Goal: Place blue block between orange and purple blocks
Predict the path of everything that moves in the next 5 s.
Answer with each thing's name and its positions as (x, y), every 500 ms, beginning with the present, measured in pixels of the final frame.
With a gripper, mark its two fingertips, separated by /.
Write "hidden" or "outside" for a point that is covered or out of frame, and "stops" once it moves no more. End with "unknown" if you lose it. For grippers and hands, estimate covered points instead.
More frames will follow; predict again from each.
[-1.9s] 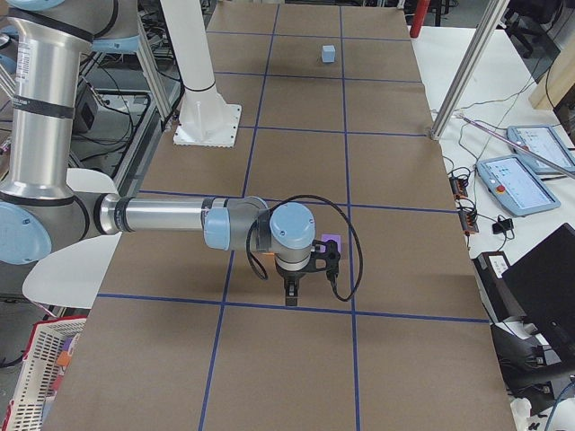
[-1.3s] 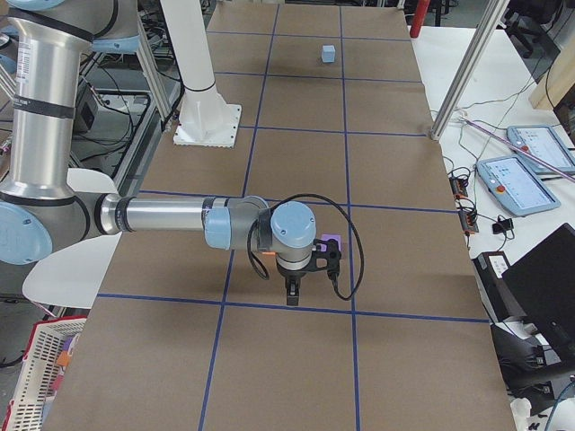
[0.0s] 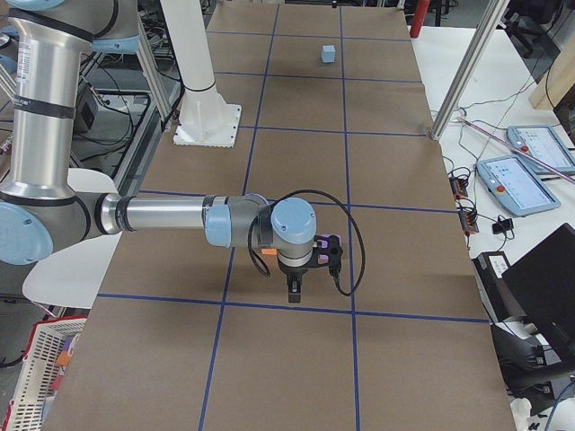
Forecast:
light blue block: (328, 54) (328, 54) (328, 54) (328, 54) (329, 54) (332, 54) (336, 55) (337, 60) (326, 89) (319, 112) (321, 122)
robot's left gripper: (335, 9)/(335, 16) (333, 29)/(334, 38) (331, 41)/(332, 50) (330, 45)/(330, 55) (329, 48)/(329, 58) (329, 51)/(330, 57) (335, 48)/(336, 55) (336, 58)/(337, 65) (320, 86)/(320, 93) (320, 111)/(320, 119) (322, 118)/(322, 127)
robot's right gripper: (295, 262)/(295, 294) (295, 261)/(295, 293) (295, 260)/(296, 292) (296, 259)/(296, 292) (296, 259)/(296, 292) (296, 259)/(296, 291) (295, 260)/(296, 292) (296, 260)/(296, 292) (298, 257)/(299, 289) (303, 254)/(304, 286) (303, 255)/(305, 287)

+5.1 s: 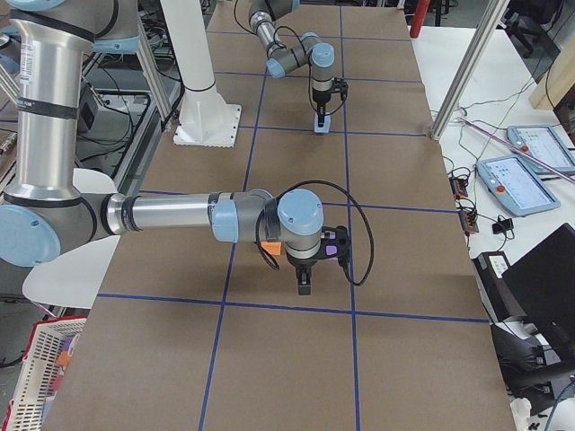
robot's left gripper: (322, 119)/(322, 127) (323, 119)/(323, 128) (325, 113)/(325, 126) (338, 93)/(338, 106) (341, 69)/(340, 81) (340, 42)/(336, 53) (339, 25)/(334, 36) stops
robot's right gripper: (303, 255)/(305, 287) (303, 254)/(305, 286) (306, 251)/(309, 283) (332, 225)/(336, 256) (358, 171)/(361, 196) (353, 126)/(354, 146) (330, 102)/(331, 118) (327, 96)/(329, 110) (324, 106)/(327, 119) (320, 112)/(323, 124) (319, 115)/(322, 127)

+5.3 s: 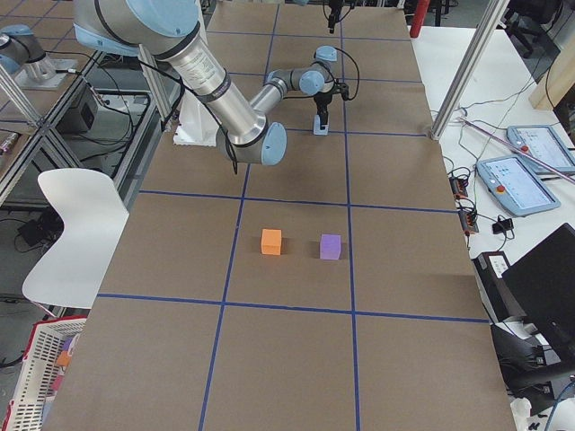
light blue block: (321, 125) (322, 118) (323, 112) (324, 114) (325, 134) (320, 163) (311, 190) (308, 210) (309, 226) (307, 233) (305, 235)
robot's right gripper: (319, 117)/(322, 129) (321, 120)/(323, 130) (324, 112)/(326, 121) (323, 105)/(324, 114) (325, 128)/(327, 139) (320, 160)/(323, 172) (309, 192)/(310, 205) (307, 209)/(308, 223) (310, 221)/(311, 235) (308, 227)/(309, 241) (307, 228)/(308, 242)

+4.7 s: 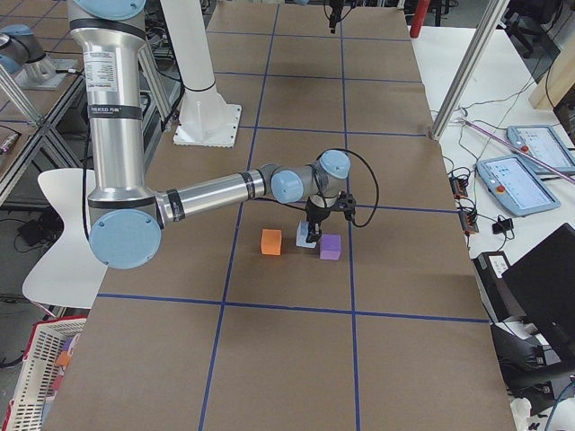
robot's left gripper: (339, 23)/(334, 34) (339, 23)/(334, 34) (339, 23)/(334, 34) (339, 23)/(334, 34) (339, 23)/(334, 34) (339, 23)/(334, 34) (339, 23)/(334, 34) (339, 23)/(334, 34) (341, 14)/(336, 24) outside/(335, 6) outside/(328, 1)
robot's right gripper: (307, 228)/(308, 242) (306, 227)/(306, 241) (304, 231)/(305, 245) (304, 233)/(304, 247) (304, 234)/(304, 248) (303, 235)/(304, 248) (305, 227)/(305, 249) (312, 217)/(312, 239) (323, 230)/(325, 256) (319, 263)/(322, 294) (305, 275)/(306, 307)

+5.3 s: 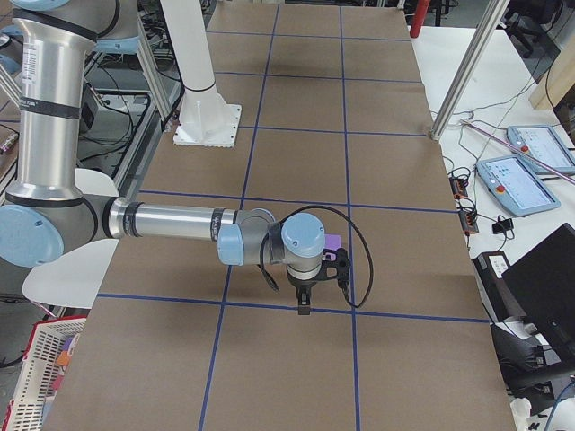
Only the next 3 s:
robot's right gripper: (303, 274)/(304, 306) (304, 272)/(305, 304) (305, 272)/(306, 303) (311, 268)/(309, 300) stops

